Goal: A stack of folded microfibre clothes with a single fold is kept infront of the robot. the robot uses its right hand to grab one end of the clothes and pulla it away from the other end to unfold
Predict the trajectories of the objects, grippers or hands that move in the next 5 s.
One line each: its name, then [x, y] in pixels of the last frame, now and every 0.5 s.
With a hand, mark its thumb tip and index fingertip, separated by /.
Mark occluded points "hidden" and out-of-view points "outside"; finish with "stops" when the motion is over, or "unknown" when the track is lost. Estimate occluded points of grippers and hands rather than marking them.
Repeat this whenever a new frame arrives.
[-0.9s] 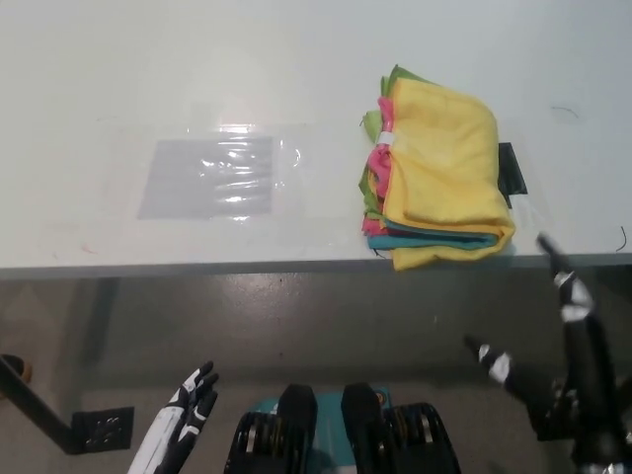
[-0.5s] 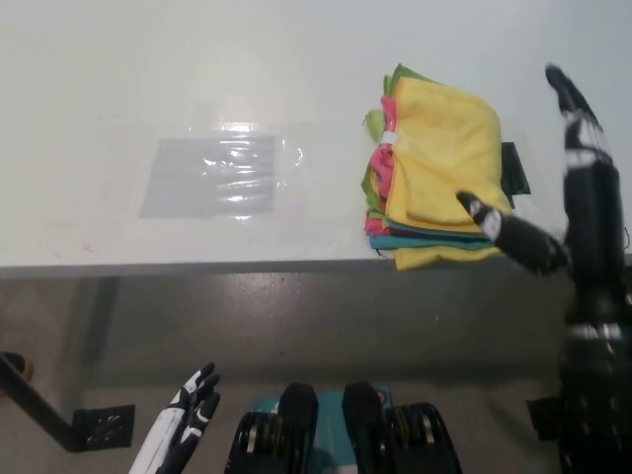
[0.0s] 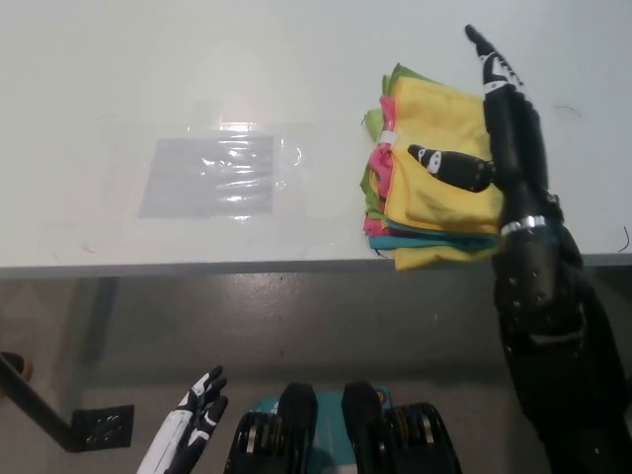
stack of multicoloured microfibre cloths: [437, 170] [439, 170] [442, 170] [444, 171] [446, 173] [457, 175] [493, 181] [501, 188] stops
left robot hand: [225, 397]/[220, 367] [234, 402]/[224, 369] [241, 406]/[228, 371] [243, 398]/[231, 364] [243, 397]/[231, 362] [242, 397]/[231, 363] [248, 402]/[231, 363] [252, 404]/[233, 363] [252, 401]/[232, 361] [244, 393]/[230, 354] [223, 384]/[226, 353]
right robot hand: [409, 148]/[468, 27] [388, 168]/[437, 61] [373, 201]/[416, 117] [404, 178]/[415, 137] [430, 169]/[441, 124] [488, 171]/[509, 118] [561, 185]/[604, 148] outside outside [399, 369]/[488, 252] [419, 435]/[467, 328]

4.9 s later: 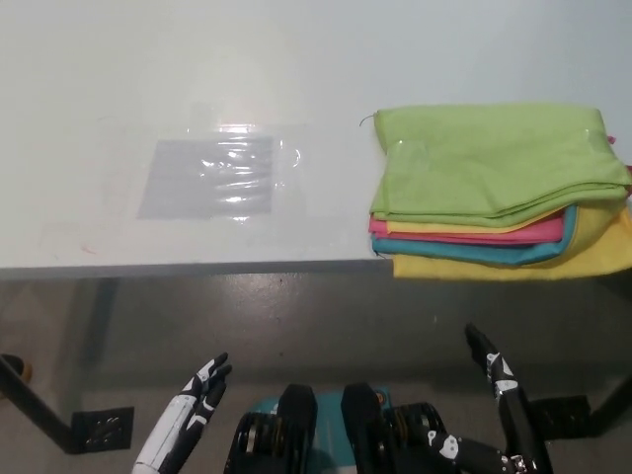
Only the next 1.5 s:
left robot hand: [223, 383]/[226, 354] [222, 386]/[228, 352] [221, 399]/[228, 363] [220, 418]/[227, 386]
right robot hand: [420, 434]/[469, 327] [418, 442]/[461, 335] [417, 458]/[455, 350] [419, 471]/[447, 377]

